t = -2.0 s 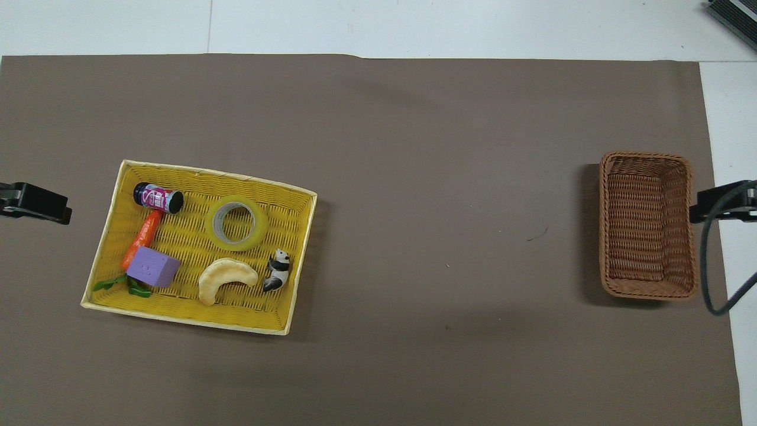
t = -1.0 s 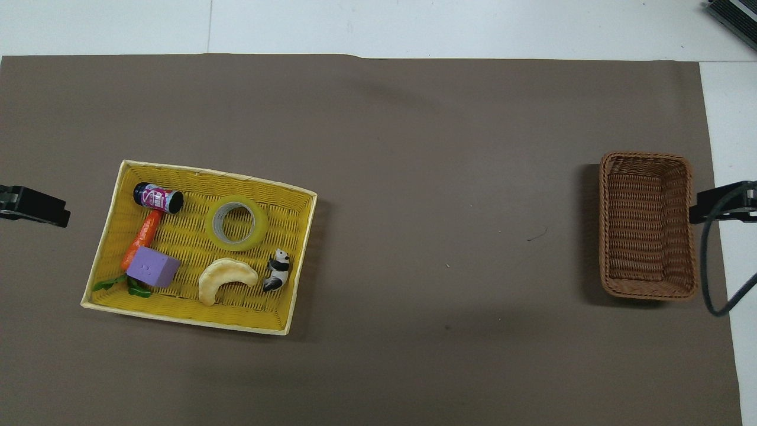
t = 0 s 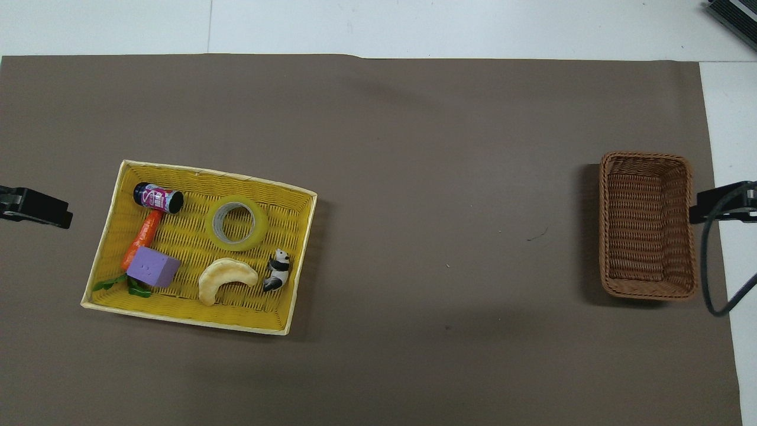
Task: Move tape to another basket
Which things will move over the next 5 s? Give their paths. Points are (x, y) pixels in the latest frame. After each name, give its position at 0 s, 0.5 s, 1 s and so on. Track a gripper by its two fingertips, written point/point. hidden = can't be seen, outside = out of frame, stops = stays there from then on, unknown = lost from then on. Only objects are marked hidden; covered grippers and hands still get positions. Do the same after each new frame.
yellow tape roll: (237, 224) (237, 224) (237, 224) (237, 224) (237, 224) (237, 224) (237, 224) (237, 236) (225, 224) (237, 219) (343, 238)
robot's left gripper: (66, 220)/outside (128, 211)/(65, 206) (179, 213)/(122, 210) (190, 215)/(136, 213) (245, 220)/(200, 218) (244, 229)/(200, 227) (236, 235)/(198, 234) (223, 238)/(212, 237) (207, 222)/(195, 222) (246, 218)/(234, 220) (337, 245)/(324, 249)
robot's right gripper: outside/(695, 217) outside/(695, 217) outside/(695, 217) outside/(695, 217) outside/(694, 216) outside/(695, 216) outside/(695, 216) outside/(694, 216) outside/(697, 216) (699, 200)/(638, 193) (606, 187)/(554, 182)

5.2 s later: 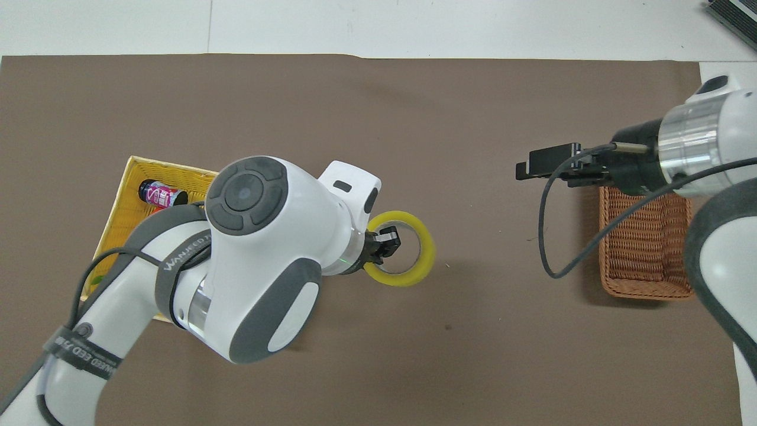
yellow tape roll: (397, 248) (453, 238) (469, 233) (481, 239) (488, 227) (497, 222) (498, 222) (498, 222) (537, 220) (666, 215) (680, 215)
robot's left gripper: (368, 254)/(356, 258) (429, 246)/(418, 252) (449, 240)/(437, 246) (460, 248)/(448, 254) (469, 230)/(457, 236) (480, 229)/(468, 235) (492, 208)/(448, 243) (470, 196)/(439, 249) (354, 122)/(342, 182) (281, 107)/(262, 161) (207, 134)/(163, 162)
robot's right gripper: (570, 181)/(522, 174) (525, 211)/(487, 216) (536, 224)/(502, 233) (526, 216)/(493, 224) (522, 218)/(493, 226) (506, 223)/(496, 224) (502, 223)/(501, 223) (502, 223)/(502, 223) (564, 215)/(564, 215) (690, 220)/(690, 220) (673, 215)/(673, 215)

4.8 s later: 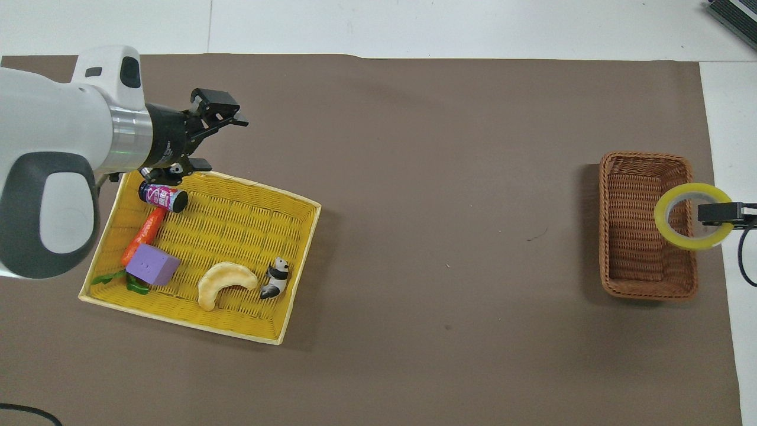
yellow tape roll: (694, 217) (664, 214) (651, 223) stops
robot's left gripper: (241, 119)/(207, 161) (187, 152)/(134, 169) (149, 182)/(90, 186) (96, 215)/(25, 217) (75, 216)/(3, 213) (75, 215)/(3, 213) (79, 224)/(8, 221) (76, 219)/(5, 215) (68, 211)/outside stops
robot's right gripper: (691, 220)/(691, 220) (658, 222)/(658, 222) (649, 229)/(649, 229) (650, 231)/(639, 228) (676, 218)/(651, 214) (718, 167)/(679, 168) (720, 162)/(666, 156) (755, 191)/(694, 183) outside/(714, 209) outside/(714, 214) outside/(703, 214)

